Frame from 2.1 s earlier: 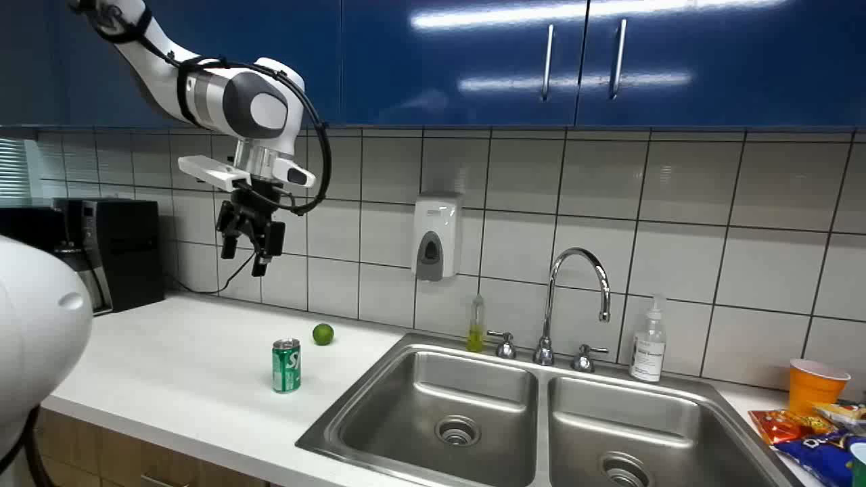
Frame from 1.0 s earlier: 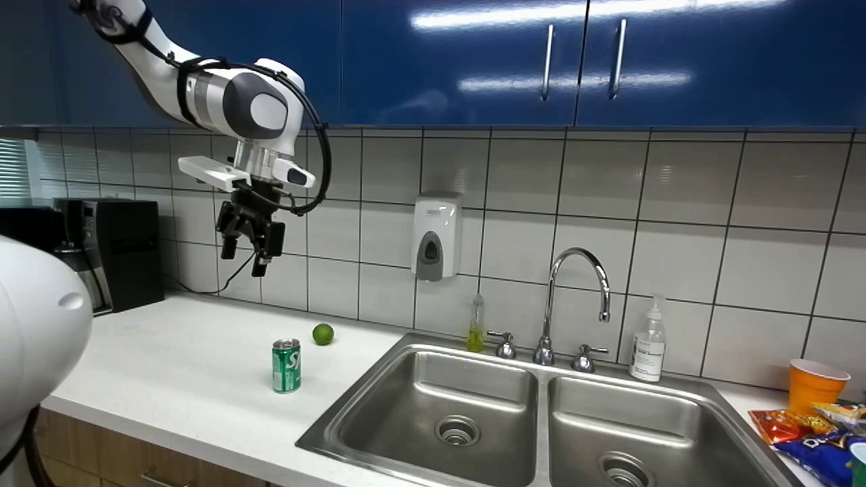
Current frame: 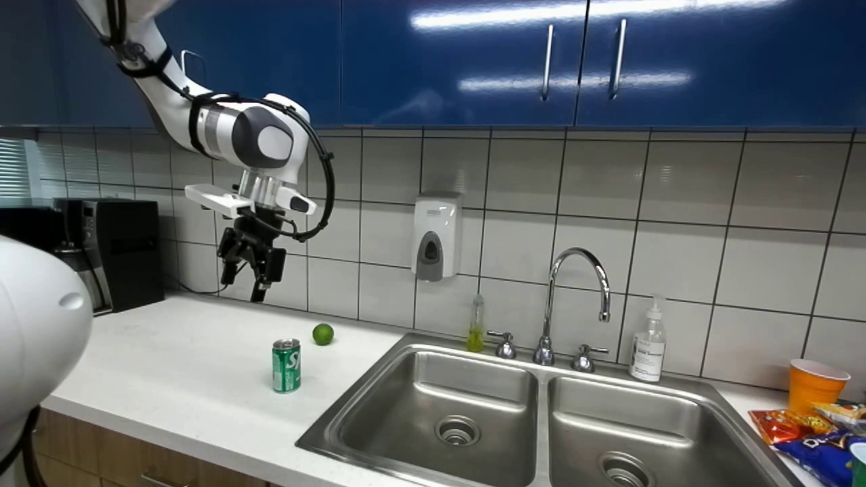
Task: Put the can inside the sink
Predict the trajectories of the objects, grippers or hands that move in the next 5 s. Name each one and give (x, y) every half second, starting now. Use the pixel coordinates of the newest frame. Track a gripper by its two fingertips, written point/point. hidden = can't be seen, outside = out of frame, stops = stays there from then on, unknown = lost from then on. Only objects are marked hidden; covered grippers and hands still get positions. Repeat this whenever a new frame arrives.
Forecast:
gripper: (258, 300)/(228, 284) (261, 321)/(232, 305) (266, 340)/(236, 324) (277, 350)/(245, 338) (287, 354)/(253, 343) (290, 357)/(257, 346) (298, 359)/(264, 350) (301, 361)/(267, 353) stops

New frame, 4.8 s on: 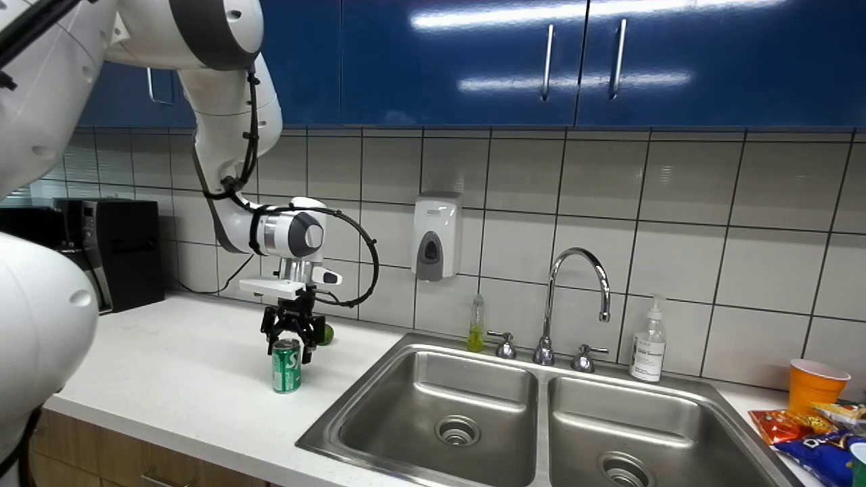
green soda can: (286, 365) (286, 365) (286, 365) (287, 367) (287, 365) (291, 356) (292, 348) (281, 342) (270, 336) (260, 329) (253, 321)
gripper: (306, 362)/(273, 355) (306, 362)/(273, 355) (305, 362)/(272, 355) (298, 365)/(276, 360) (298, 365)/(276, 360) (302, 353)/(281, 348) (304, 346)/(282, 341) (298, 340)/(276, 335) (284, 334)/(261, 329) (268, 330)/(245, 326) (256, 325)/(232, 320)

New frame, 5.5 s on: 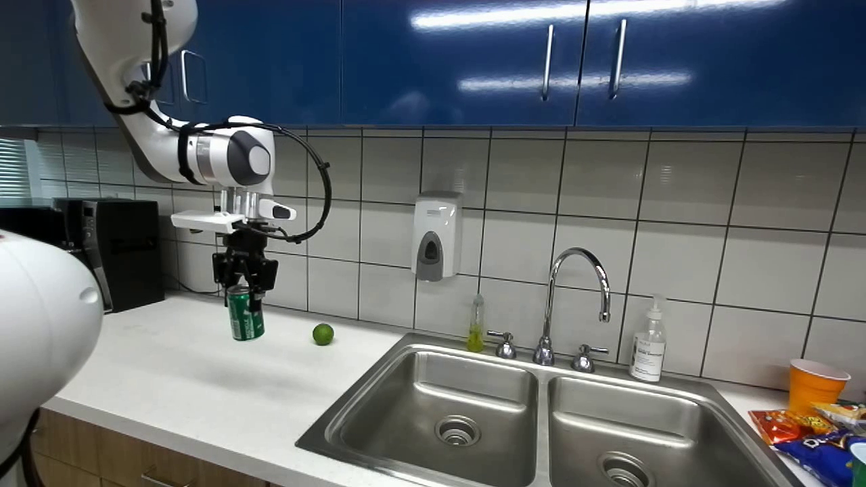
green soda can: (245, 313) (248, 312) (257, 326) (267, 339) (279, 351) (295, 362) (315, 369) (335, 376) (353, 383) (371, 393) (395, 406)
gripper: (256, 311)/(232, 306) (258, 310)/(235, 306) (266, 324)/(246, 319) (276, 337)/(257, 331) (286, 349)/(269, 342) (301, 360)/(285, 352) (316, 369)/(300, 361) (337, 378)/(322, 370) (359, 381)/(344, 373) (376, 392)/(360, 383) (400, 405)/(385, 395)

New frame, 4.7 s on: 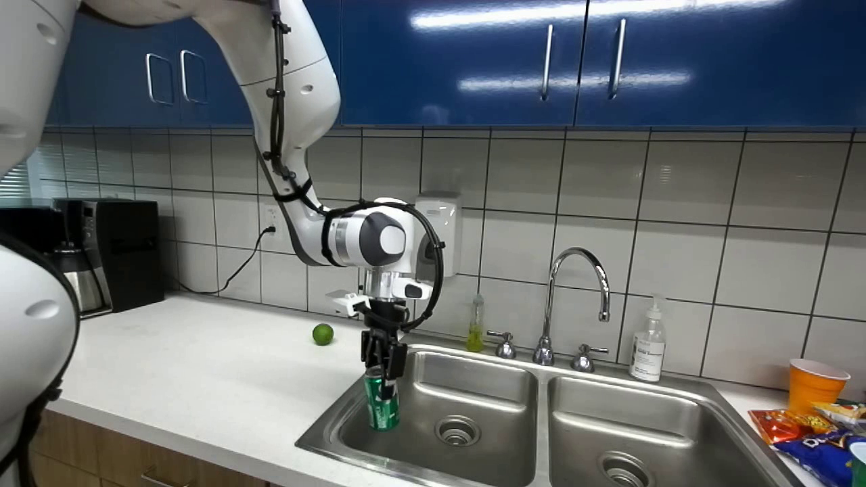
green soda can: (382, 399) (407, 412) (426, 417) (434, 419) (428, 426) (423, 433) stops
gripper: (386, 398)/(371, 389) (412, 412)/(397, 402) (433, 419)/(417, 408) (440, 420)/(425, 410) (433, 428)/(419, 416) (427, 435)/(415, 423) (424, 441)/(412, 428) (423, 443)/(411, 430) (427, 444)/(408, 425) (426, 440)/(407, 421) (421, 426)/(402, 408)

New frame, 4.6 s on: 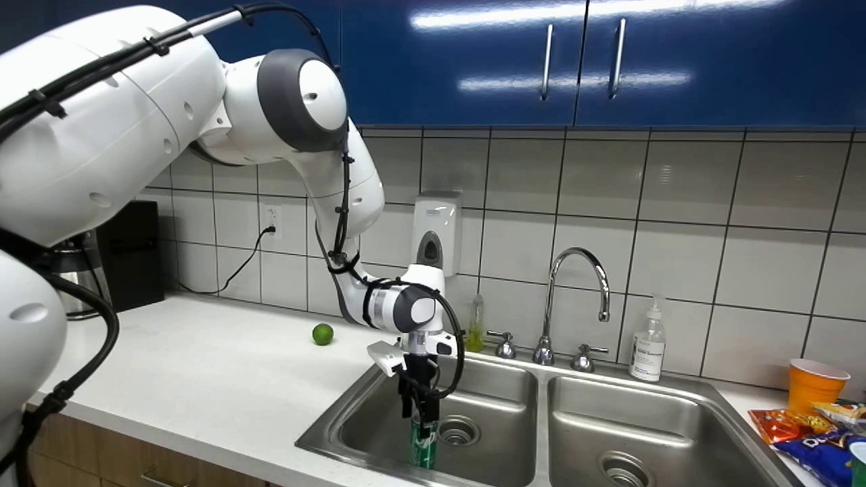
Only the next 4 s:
gripper: (426, 438)/(406, 419) (419, 424)/(400, 407) (412, 421)/(393, 404) (403, 407)/(384, 390) (384, 391)/(365, 375) (364, 379)/(344, 363) (332, 359)/(311, 344) (304, 351)/(281, 336) (279, 340)/(255, 326)

